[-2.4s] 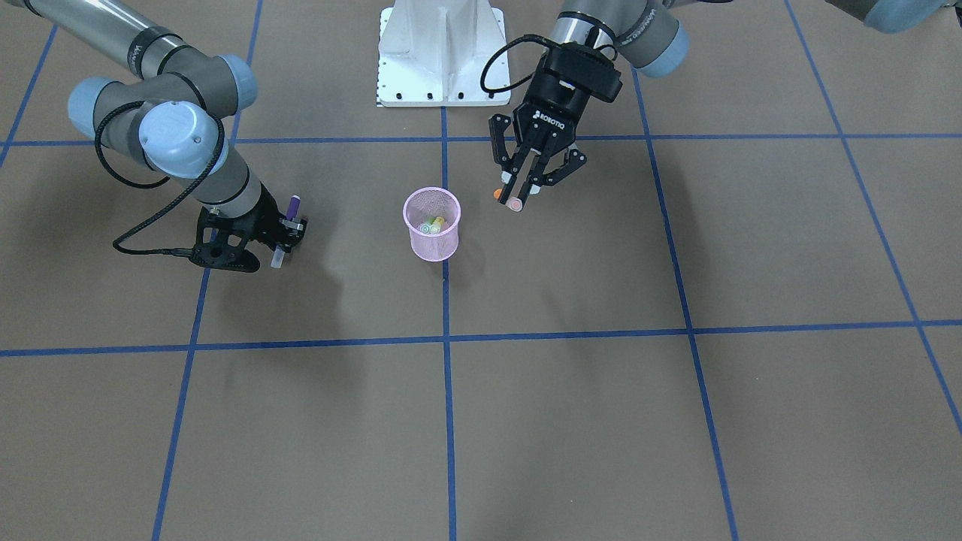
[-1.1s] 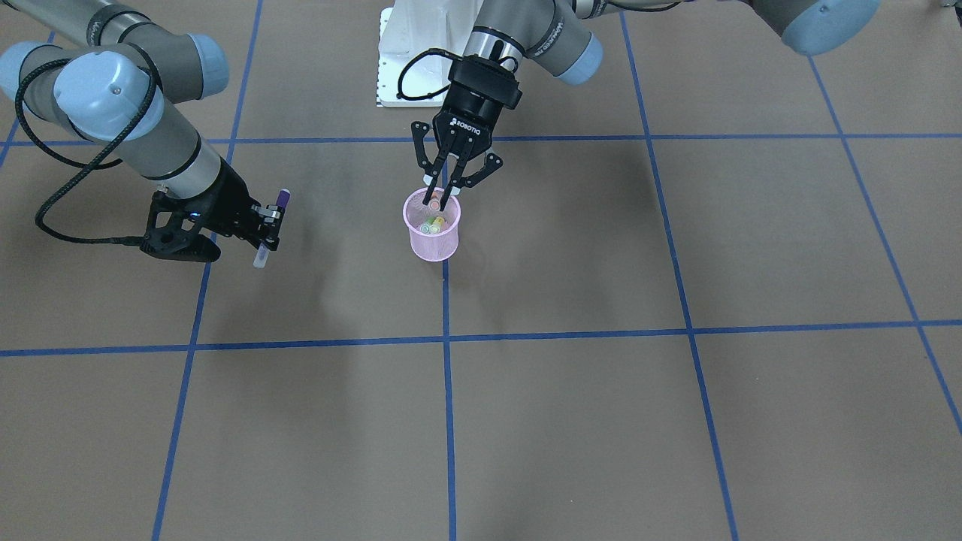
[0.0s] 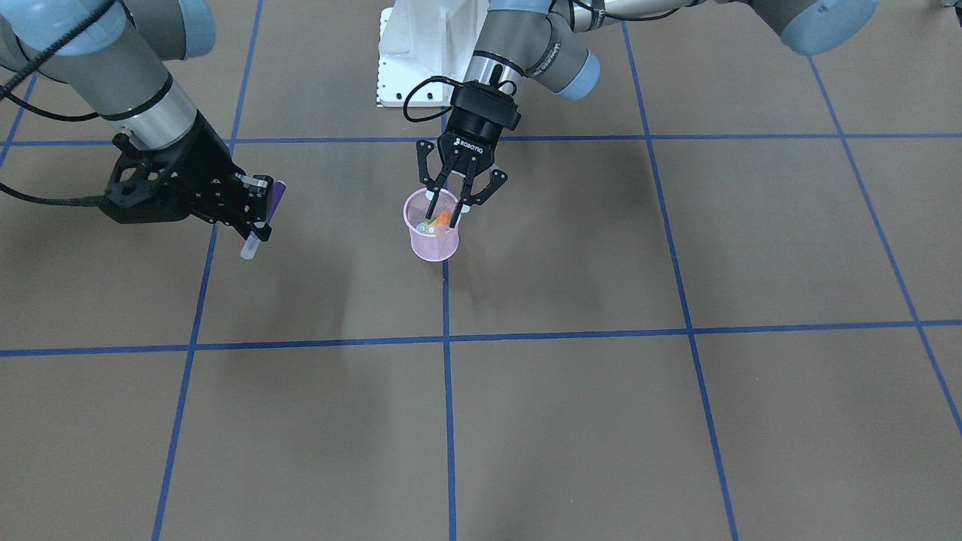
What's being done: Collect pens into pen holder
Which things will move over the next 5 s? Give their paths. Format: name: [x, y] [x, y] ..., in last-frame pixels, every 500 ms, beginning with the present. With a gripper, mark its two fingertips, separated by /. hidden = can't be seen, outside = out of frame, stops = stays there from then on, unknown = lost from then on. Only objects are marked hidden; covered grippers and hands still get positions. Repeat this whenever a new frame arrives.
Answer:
purple pen: [263, 219] [258, 228] [280, 229] [333, 215] [383, 200] [404, 202] [425, 203] [433, 207] [438, 210] [442, 213] [445, 215]
robot's left gripper: [444, 227]/[430, 222] [467, 220]/[411, 196] [538, 264]/[482, 241] [681, 290]/[621, 274] [736, 304]/[675, 290] [764, 322]/[703, 310] [771, 327]/[709, 315] [773, 329]/[711, 318] [773, 329]/[711, 318] [777, 330]/[714, 319] [810, 334]/[745, 324]
robot's right gripper: [270, 238]/[259, 238] [257, 239]/[245, 241] [267, 241]/[254, 246] [327, 227]/[314, 232] [401, 195]/[388, 199] [430, 197]/[418, 202] [440, 213]/[429, 217] [445, 221]/[434, 225] [449, 217]/[438, 221] [463, 205]/[429, 219] [450, 193]/[391, 220]

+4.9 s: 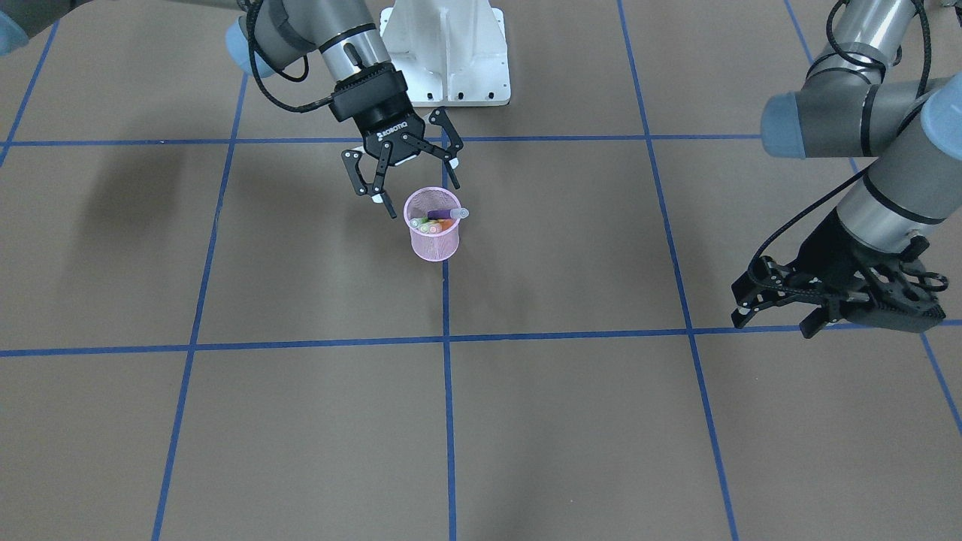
robot's left gripper: [797, 334]/[734, 324] [861, 324]/[792, 310] outside/[928, 274] outside outside outside outside outside stops
robot's right gripper: [466, 188]/[409, 215] [356, 215]/[288, 235] [127, 216]/[46, 228] outside outside outside outside outside stops

